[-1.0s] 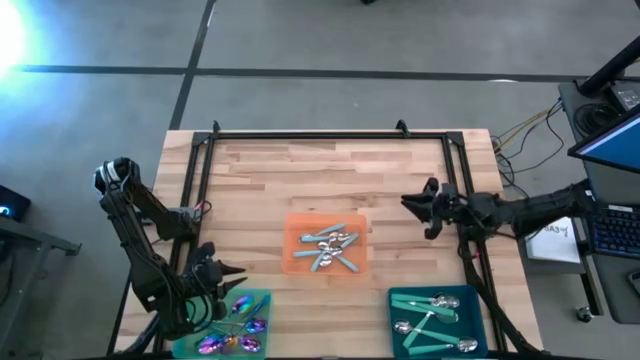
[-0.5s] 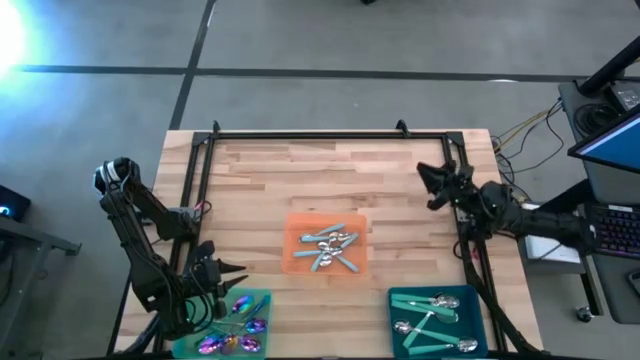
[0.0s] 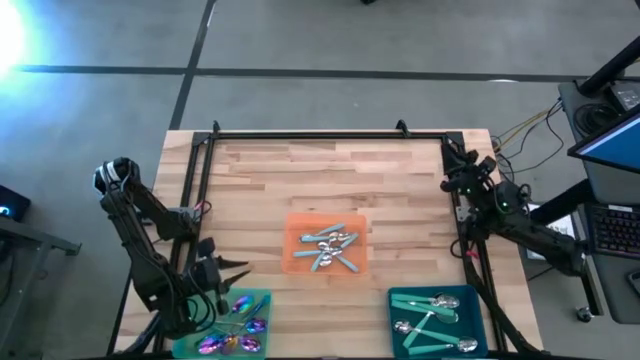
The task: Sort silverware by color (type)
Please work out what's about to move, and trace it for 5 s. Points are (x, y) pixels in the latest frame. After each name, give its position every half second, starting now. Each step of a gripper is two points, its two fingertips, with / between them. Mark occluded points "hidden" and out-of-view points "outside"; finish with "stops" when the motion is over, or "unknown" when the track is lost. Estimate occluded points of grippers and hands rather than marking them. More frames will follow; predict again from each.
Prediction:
robot's left gripper: (249, 264)/(251, 270) (254, 256)/(256, 262) (273, 203)/(276, 206) (286, 172)/(290, 175) (260, 180)/(263, 183) (259, 190)/(261, 194) (254, 191)/(256, 194) stops

